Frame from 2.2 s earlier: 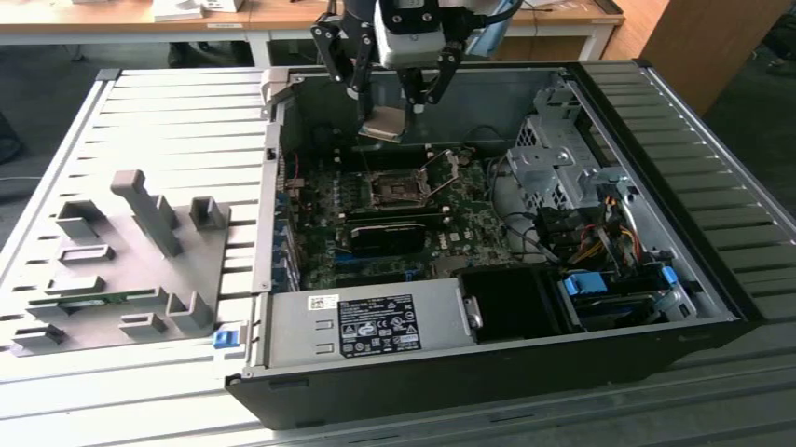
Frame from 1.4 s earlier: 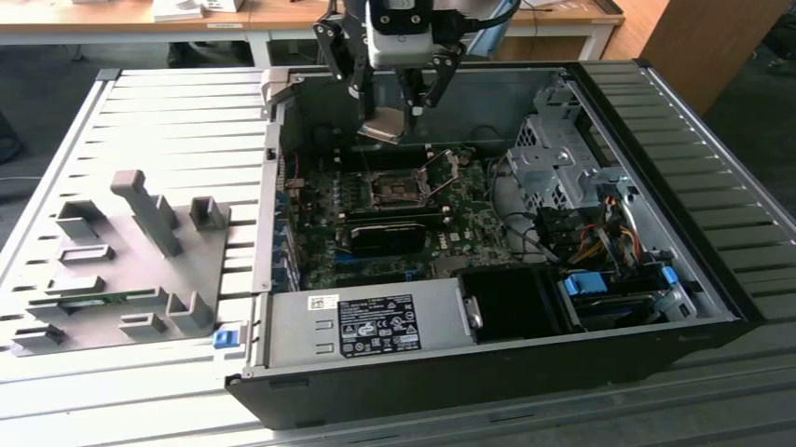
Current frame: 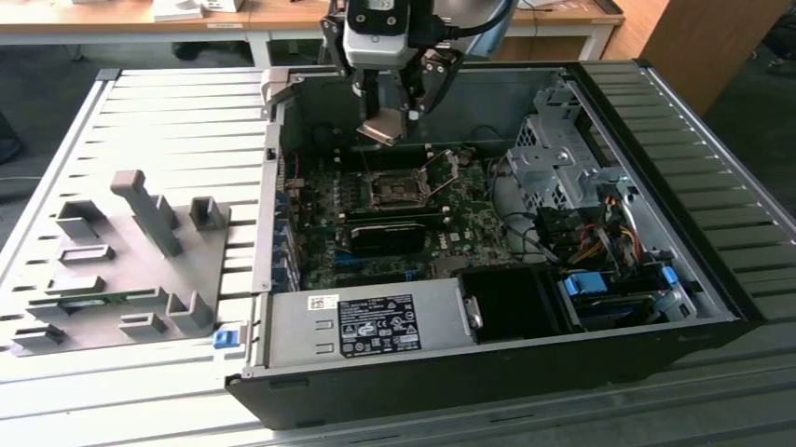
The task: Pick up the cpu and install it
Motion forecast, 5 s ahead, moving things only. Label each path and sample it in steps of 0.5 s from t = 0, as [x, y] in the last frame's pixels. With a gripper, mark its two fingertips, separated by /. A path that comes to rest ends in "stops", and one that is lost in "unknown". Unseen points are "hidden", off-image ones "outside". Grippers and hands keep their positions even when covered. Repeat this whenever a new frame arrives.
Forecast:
gripper: [407, 145]/[375, 129] [407, 146]/[375, 129] [407, 146]/[376, 129] [407, 147]/[377, 129] [406, 148]/[377, 129] [406, 150]/[378, 130] [405, 152]/[380, 130] [403, 154]/[382, 131] [402, 156]/[383, 132] stops

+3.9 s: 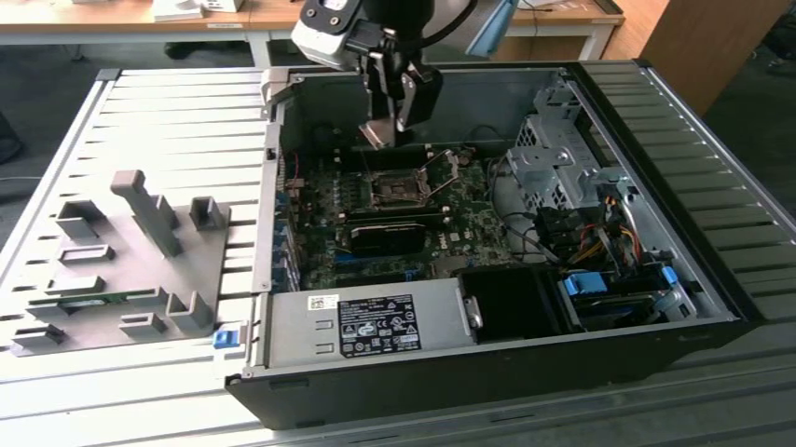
square silver CPU chip: [384, 133] [384, 134] [384, 135] [384, 135] [384, 136] [386, 137] [388, 138] [390, 141] [391, 143] stops
gripper: [402, 156]/[383, 132] [401, 158]/[385, 133] [399, 160]/[386, 134] [398, 162]/[388, 136] [399, 161]/[389, 135] [402, 161]/[393, 136] [404, 162]/[395, 136] [406, 164]/[398, 138] [406, 167]/[399, 142] stops

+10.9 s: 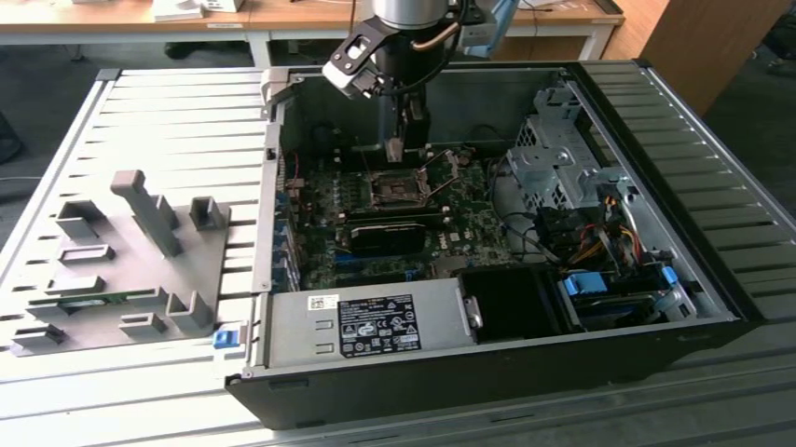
square silver CPU chip: [400, 150] [400, 152] [400, 155] [400, 157] [400, 160] [400, 163] [400, 166] [399, 169] [397, 172] stops
gripper: [411, 169]/[406, 146] [411, 169]/[406, 147] [412, 173]/[406, 150] [412, 174]/[406, 152] [412, 178]/[406, 156] [412, 182]/[406, 160] [411, 184]/[405, 162] [410, 187]/[404, 165] [408, 190]/[402, 168] stops

